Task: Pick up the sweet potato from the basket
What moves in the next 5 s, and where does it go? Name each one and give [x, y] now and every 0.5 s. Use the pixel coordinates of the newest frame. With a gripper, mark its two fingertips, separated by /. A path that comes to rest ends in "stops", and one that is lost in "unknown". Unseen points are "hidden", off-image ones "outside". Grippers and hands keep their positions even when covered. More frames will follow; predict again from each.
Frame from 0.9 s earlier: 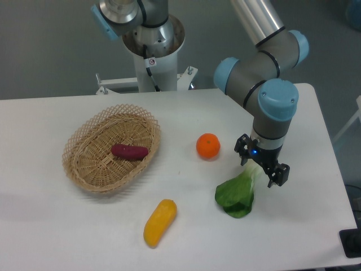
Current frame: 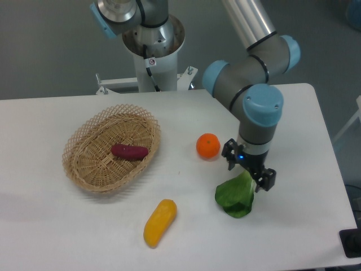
purple sweet potato: [130, 151] [130, 151] [130, 151] [130, 151] [130, 151] [130, 151] [130, 152] [139, 153] [155, 155] [171, 156] [220, 161]
gripper: [259, 189]/[234, 169] [212, 189]/[192, 166] [161, 176]/[147, 151] [125, 163]/[116, 138] [122, 159]/[115, 133] [121, 162]/[116, 142] [120, 160]/[117, 148] [121, 162]/[118, 154] [130, 164]/[125, 157] [165, 167]/[158, 160] [226, 166]/[217, 160]

